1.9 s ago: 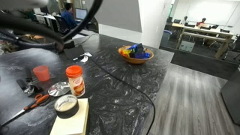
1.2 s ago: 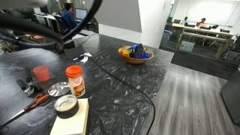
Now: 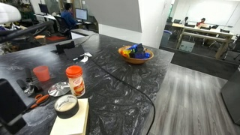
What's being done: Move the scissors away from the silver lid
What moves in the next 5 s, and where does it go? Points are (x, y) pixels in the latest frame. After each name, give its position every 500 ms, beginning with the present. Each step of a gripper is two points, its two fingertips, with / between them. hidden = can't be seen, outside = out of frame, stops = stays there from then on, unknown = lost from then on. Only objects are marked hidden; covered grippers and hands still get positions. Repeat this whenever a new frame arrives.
gripper: (19, 127)/outside (4, 107)/outside (11, 97)/outside (15, 96)/outside (28, 98)/(8, 94) (37, 97)/(22, 94) (38, 99)/(24, 95) (44, 100)/(31, 96) (53, 99)/(41, 94) (58, 101)/(47, 95) (56, 104)/(44, 97)

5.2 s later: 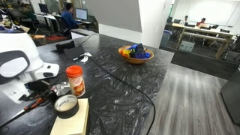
orange and black scissors: (27, 108) (27, 108) (27, 108) (27, 109) (27, 111) (26, 113) (21, 97) (10, 91) (1, 82) hidden hidden
gripper: (55, 105)/(44, 98) (53, 107)/(42, 100) (51, 108)/(42, 102) (49, 108)/(41, 104) (46, 106)/(44, 104) (46, 105)/(45, 105) (42, 88)/(41, 88) (27, 80)/(26, 80) (7, 71)/(5, 72) outside outside

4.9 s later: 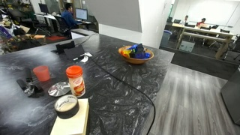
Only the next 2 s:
gripper: outside outside outside outside (7, 75)/outside

